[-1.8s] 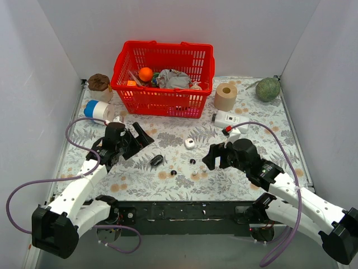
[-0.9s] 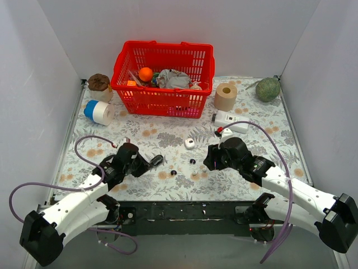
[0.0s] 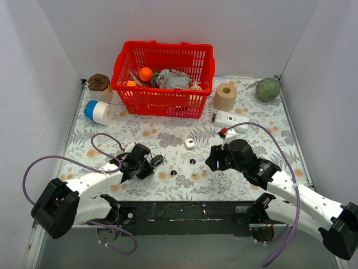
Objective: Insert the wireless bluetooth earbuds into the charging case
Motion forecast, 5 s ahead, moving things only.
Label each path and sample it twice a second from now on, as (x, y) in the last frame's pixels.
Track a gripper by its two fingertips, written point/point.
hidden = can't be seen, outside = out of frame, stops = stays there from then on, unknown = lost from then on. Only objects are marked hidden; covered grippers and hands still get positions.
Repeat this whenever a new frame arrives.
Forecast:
black charging case: (157, 160) (157, 159) (158, 158) (158, 156) (158, 156) (158, 156) (158, 156) (158, 156) (158, 156) hidden (171, 149)
robot's left gripper: (152, 172)/(153, 171) (150, 165)/(151, 165) (148, 158)/(149, 157) (135, 150)/(152, 142) (149, 151)/(167, 152) (147, 154)/(166, 158) (149, 155)/(167, 160) (151, 154)/(166, 159) (151, 154)/(166, 159) (153, 154)/(166, 157) (168, 146)/(178, 153)
robot's right gripper: (206, 161)/(215, 158) (207, 165)/(217, 161) (208, 165)/(218, 161) (209, 166)/(221, 161) (208, 164)/(220, 159) (207, 166)/(219, 161) (207, 166)/(219, 161) (207, 165)/(219, 160) (208, 166)/(219, 161) (207, 165)/(219, 160) (195, 144)/(208, 137)

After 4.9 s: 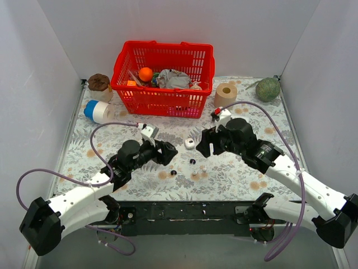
black charging case: (170, 149) (176, 152) (180, 154) (180, 154) (180, 154) (180, 155) (179, 155) (179, 154) (180, 154) (180, 154) (186, 145)
robot's left gripper: (166, 144)/(177, 150) (180, 150)/(189, 163) (179, 146)/(188, 160) (179, 147)/(189, 161) (177, 148)/(187, 161) (177, 147)/(187, 161) (177, 148)/(187, 161) (177, 148)/(187, 161) (177, 148)/(187, 161) (177, 147)/(187, 161) (170, 142)/(187, 156)
robot's right gripper: (196, 147)/(209, 141) (189, 146)/(202, 138) (181, 156)/(192, 148) (181, 155)/(193, 147) (183, 152)/(194, 145) (185, 150)/(199, 143) (180, 155)/(192, 147) (182, 152)/(195, 145) (182, 151)/(190, 146) (184, 150)/(184, 150) (188, 140)/(188, 140)

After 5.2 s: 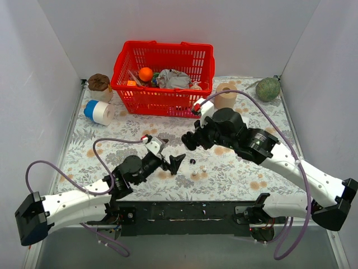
black charging case: (189, 141) (188, 148) (187, 155) (184, 157) (183, 157) (181, 155) (168, 151) (159, 146) (156, 145) (152, 144) (151, 144)
robot's left gripper: (168, 140)/(185, 154) (183, 150)/(184, 166) (185, 153)/(184, 167) (185, 157)/(184, 167) (185, 159)/(184, 164) (183, 158)/(183, 163) (168, 151)/(170, 155) (161, 148)/(164, 151) (158, 147)/(161, 150) (154, 145)/(158, 148) (152, 145)/(155, 148)
robot's right gripper: (193, 136)/(193, 136) (194, 146)/(194, 146) (188, 151)/(188, 151) (183, 152)/(183, 152) (182, 152)/(182, 152) (181, 151)/(185, 142) (196, 143)/(202, 138) (194, 159)/(197, 156) (192, 163)/(194, 160) (179, 170)/(182, 166) (176, 172)/(179, 167)

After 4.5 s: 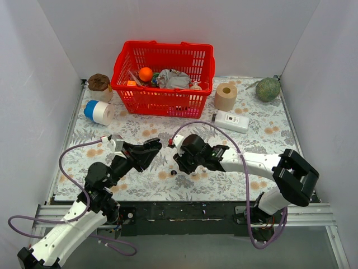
black earbud: (173, 173) (173, 173) (173, 173) (173, 173) (172, 173) (172, 174) (173, 175) (180, 169) hidden (181, 165) (181, 165)
robot's right gripper: (180, 169)/(183, 165) (176, 172)/(179, 168) (173, 170)/(176, 165) (172, 171)/(176, 166) (171, 172)/(175, 168) (172, 174)/(174, 172) (174, 173)/(174, 173) (181, 167)/(181, 167) (182, 167)/(188, 166) (180, 163)/(186, 159) (183, 165)/(189, 158)

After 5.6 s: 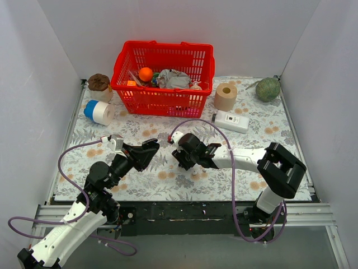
black charging case: (150, 145) (150, 145) (150, 145) (150, 145) (151, 145) (163, 146) (179, 149) (179, 151) stops
black earbud: (181, 165) (181, 165) hidden (180, 166) (182, 164) (190, 155) (194, 159) (186, 160) hidden hidden hidden
robot's left gripper: (152, 146)/(156, 149) (153, 147)/(156, 149) (152, 147)/(156, 149) (152, 147)/(156, 149) (152, 147)/(156, 149) (168, 151)/(170, 155) (181, 151)/(182, 156) (181, 153)/(181, 159) stops
robot's right gripper: (181, 163)/(186, 158) (181, 163)/(185, 158) (178, 166)/(182, 161) (179, 164)/(179, 164) (183, 164)/(183, 164) (198, 144)/(198, 144) (197, 158)/(197, 158) (187, 158)/(187, 158) (185, 153)/(185, 153) stops

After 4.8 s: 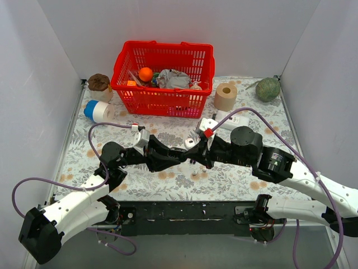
black charging case: (177, 154) (178, 153) (178, 151) (177, 155) (175, 158) (177, 156) (177, 156) (176, 156) (176, 157) (177, 158) (174, 160)
robot's left gripper: (180, 155)/(180, 161) (181, 155)/(181, 161) (181, 155)/(182, 161) (180, 155)/(180, 161) (176, 158)/(177, 164) (180, 157)/(180, 162) (180, 157)/(180, 162) (179, 158)/(179, 164) (179, 159)/(179, 166) (178, 159)/(179, 165) (176, 161)/(176, 167)
robot's right gripper: (184, 153)/(184, 153) (185, 153)/(185, 153) (184, 154)/(184, 153) (196, 148)/(200, 141) (196, 160)/(199, 156) (182, 159)/(182, 159) (180, 160)/(180, 160) (178, 156)/(178, 156) (177, 157)/(177, 157) (187, 154)/(191, 147) (204, 161)/(207, 159)

